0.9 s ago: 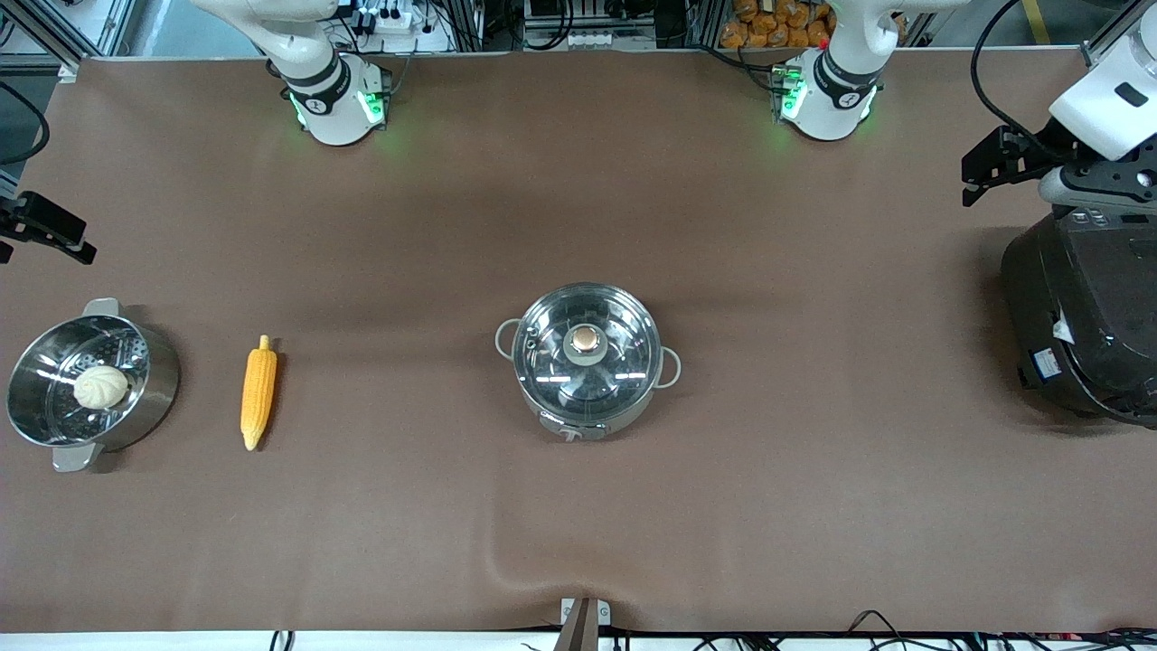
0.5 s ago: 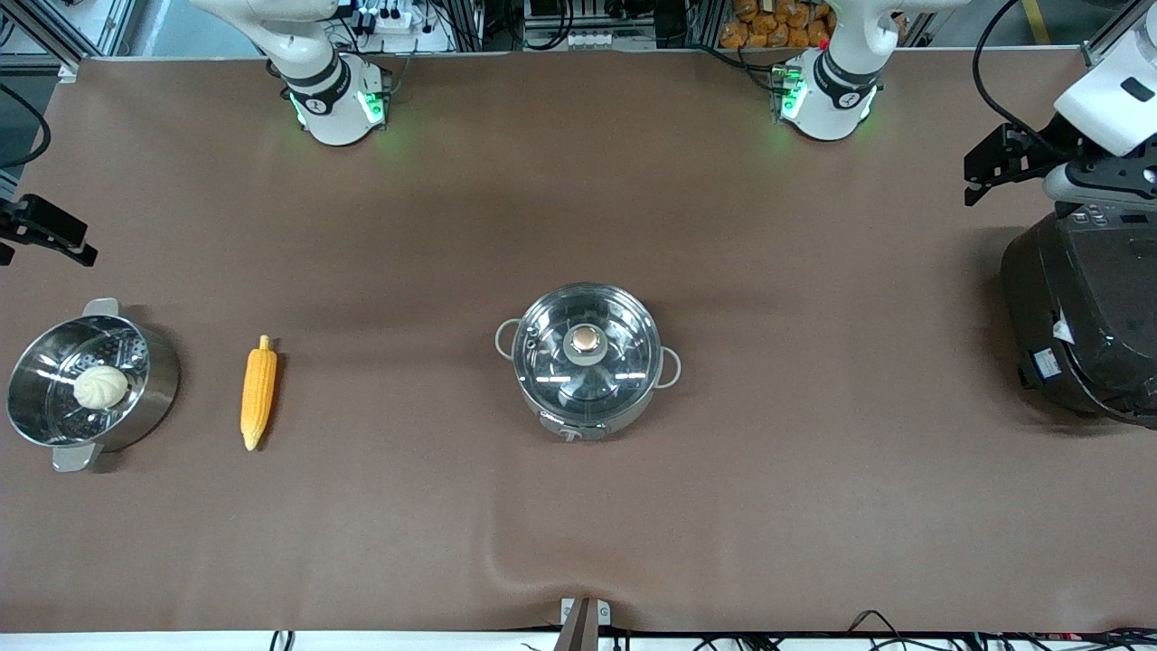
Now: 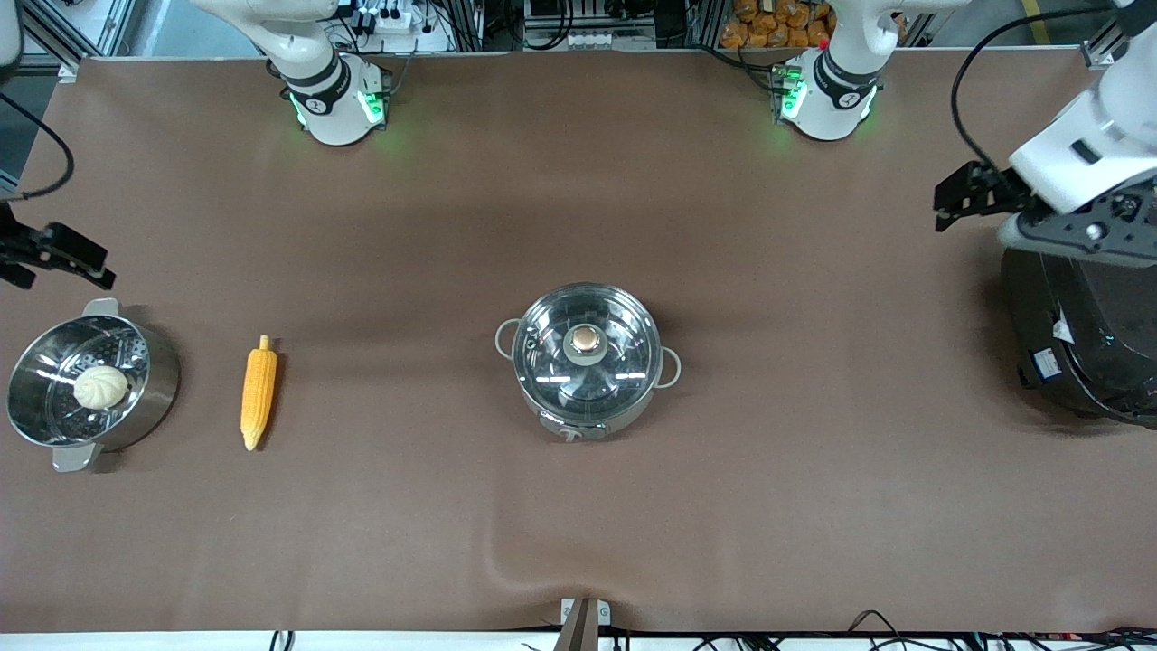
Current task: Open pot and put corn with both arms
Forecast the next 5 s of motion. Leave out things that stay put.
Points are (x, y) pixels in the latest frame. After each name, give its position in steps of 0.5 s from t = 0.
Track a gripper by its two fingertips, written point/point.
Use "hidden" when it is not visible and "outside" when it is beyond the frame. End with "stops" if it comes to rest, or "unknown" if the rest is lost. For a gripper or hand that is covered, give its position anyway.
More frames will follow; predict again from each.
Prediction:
yellow corn cob: (258, 392) (258, 392) (258, 392) (258, 392) (257, 395) (250, 404) (264, 398) (400, 366) (483, 353) (534, 350) (577, 348)
glass pot lid with knob: (586, 349) (586, 349) (586, 349) (586, 349) (586, 350) (586, 352) (589, 358) (736, 384) (802, 397) (818, 401) (831, 405)
robot's left gripper: (939, 228)/(1019, 241) (759, 294)/(828, 300) (583, 331)/(641, 335) (565, 344)/(620, 350) (557, 340)/(610, 346) (566, 345)/(596, 346) (573, 344)/(604, 344) (734, 384)/(766, 374) (805, 396)/(833, 383) (800, 396)/(825, 385) (826, 408)/(849, 397)
robot's right gripper: (37, 285)/(111, 285) (124, 346)/(185, 346) (200, 367)/(250, 367) (233, 381)/(279, 381) (246, 389)/(282, 388) (241, 399)/(260, 398) (258, 394)/(279, 389) (377, 371)/(400, 368) (518, 327)/(540, 329) (558, 334)/(578, 338) (561, 330)/(596, 336)

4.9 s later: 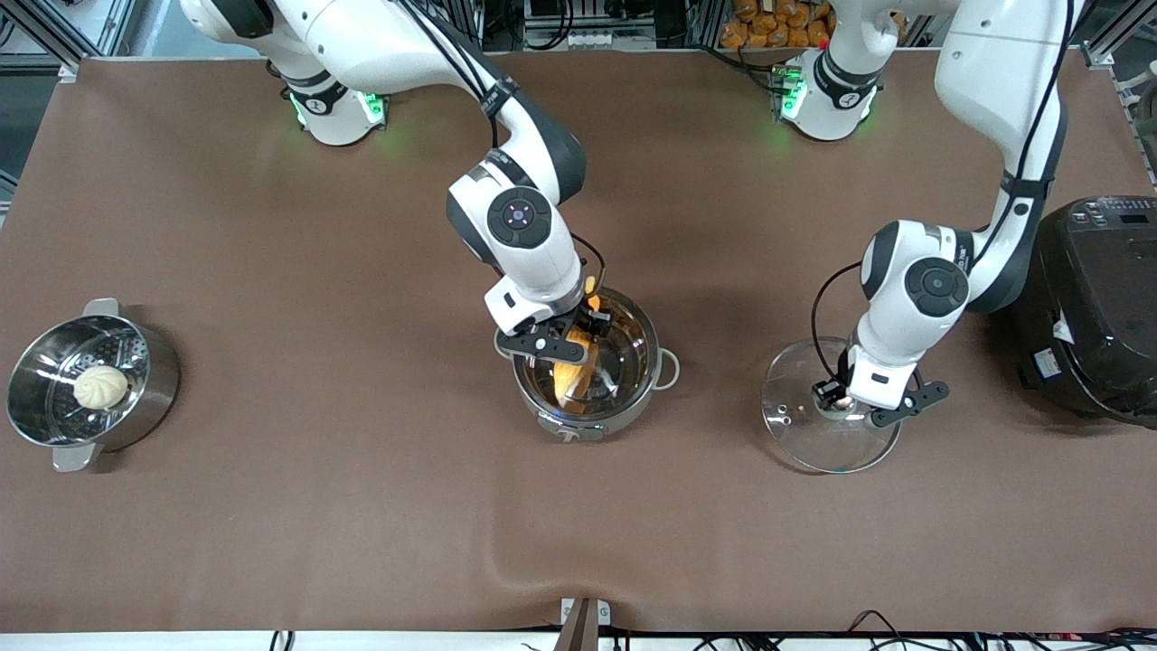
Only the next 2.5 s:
robot's left gripper: (826, 406)/(849, 395) (823, 419)/(866, 398) (875, 392)/(930, 373) (923, 324)/(991, 307) (955, 220)/(1036, 223) (970, 187)/(1054, 200)
robot's right gripper: (563, 330)/(593, 335) (542, 323)/(595, 333) (406, 352)/(468, 360) (204, 356)/(274, 362) (65, 303)/(142, 308) (8, 236)/(87, 240)

